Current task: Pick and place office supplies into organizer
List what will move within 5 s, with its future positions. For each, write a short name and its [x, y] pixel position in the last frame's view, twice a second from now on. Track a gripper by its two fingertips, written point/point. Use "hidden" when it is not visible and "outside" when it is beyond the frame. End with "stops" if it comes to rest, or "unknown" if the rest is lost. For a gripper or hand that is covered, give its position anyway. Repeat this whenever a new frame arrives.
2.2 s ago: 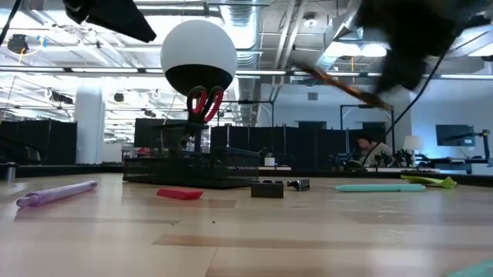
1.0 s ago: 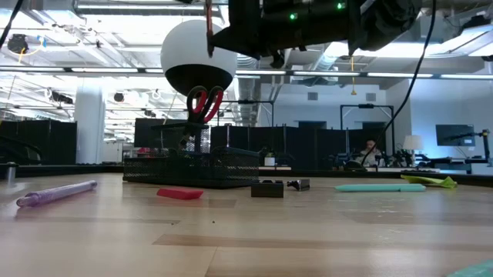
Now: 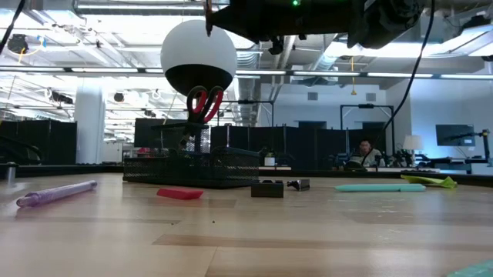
orange pen: [208, 4] [208, 4] [196, 16] [177, 36] [166, 67] [169, 89] [184, 113] [187, 129] [187, 138] [186, 141] [186, 143]
robot's left gripper: outside outside outside [194, 30]/[196, 30] [173, 68]/[176, 68] [174, 82]/[176, 82] [196, 100]/[198, 101] [196, 112]/[203, 115] [216, 67]/[226, 73] [206, 15]/[213, 21] outside
robot's right gripper: [210, 20]/[210, 20] [209, 21]/[209, 21] [209, 21]/[209, 21] [229, 14]/[229, 14] outside outside outside outside outside outside outside

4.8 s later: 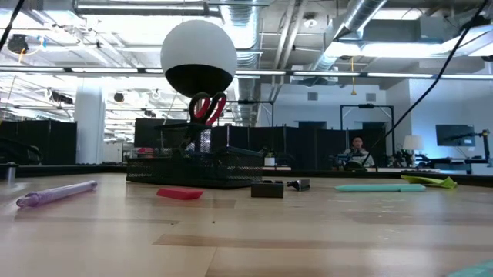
robot's right gripper: outside outside [318, 34]/[318, 34] [306, 119]/[306, 119] [345, 57]/[345, 57] [371, 128]/[371, 128] [369, 125]/[364, 126] [364, 156]/[352, 155] [360, 196]/[349, 194] [346, 204]/[338, 203] [345, 203]/[338, 202]

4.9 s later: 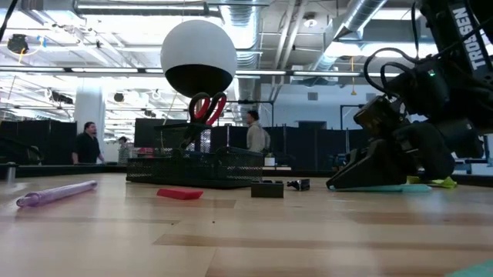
teal pen: [381, 188] [385, 189] [388, 189] [391, 189] [409, 191] [428, 192] [436, 193] [435, 193] [431, 192] [396, 185] [341, 174]
black binder clip: [299, 185] [299, 185] [299, 185] [299, 185] [299, 185] [299, 185] [299, 185] [299, 185] [299, 185] [294, 184] [286, 184]
robot's right gripper: [345, 203]/[338, 202] [352, 205]/[348, 204] [337, 191]/[337, 191] [333, 183]/[333, 183] [340, 158]/[335, 156] [406, 194]/[392, 191] [422, 179]/[406, 179] [442, 208]/[430, 206] [450, 210]/[438, 206] [411, 200]/[409, 199] [339, 181]/[339, 180]

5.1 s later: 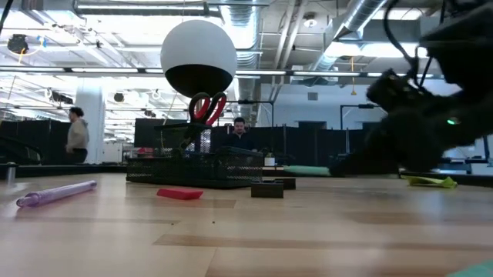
teal pen: [330, 172] [289, 118] [249, 64] [221, 47] [211, 85] [189, 111] [169, 145] [165, 160] stops
robot's right gripper: [328, 173]/[328, 173] [292, 106]/[293, 107] [221, 75]/[223, 76] [224, 51]/[225, 52] [202, 91]/[203, 92] [200, 99]/[202, 101] [183, 87]/[186, 91] [182, 71]/[183, 76] [197, 106]/[199, 108] [275, 26]/[277, 27] [288, 85]/[291, 85]

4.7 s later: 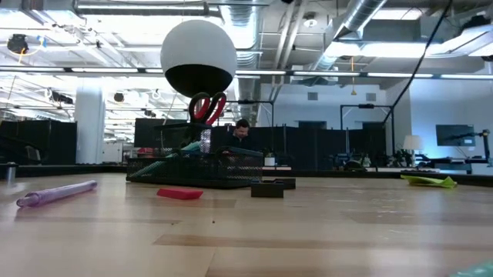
robot's right gripper: [281, 7]/[284, 8] [270, 106]/[273, 108] [217, 130]/[219, 132] [197, 134]/[203, 137] [201, 140]/[207, 141] [198, 132]/[204, 135] [195, 153]/[201, 154] [195, 155]/[201, 155] [186, 143]/[193, 143] [195, 154]/[201, 152] [196, 144]/[202, 141]

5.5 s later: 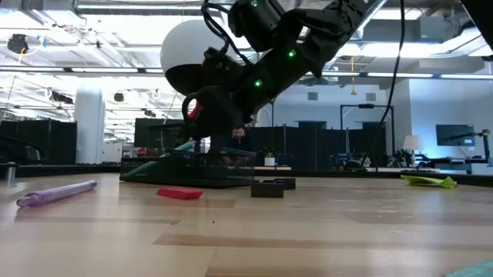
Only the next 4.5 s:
teal pen: [158, 160] [158, 160] [158, 160] [158, 160] [158, 160] [161, 153] [169, 108] [184, 69] [189, 82] [189, 92]
robot's right gripper: [192, 137]/[198, 135] [189, 138]/[194, 136] [191, 138]/[195, 137] [194, 143]/[197, 143] [195, 143]/[195, 143] [189, 134]/[189, 134] [173, 82]/[173, 82] [203, 50]/[203, 50] [207, 56]/[207, 56] [209, 62]/[209, 62]

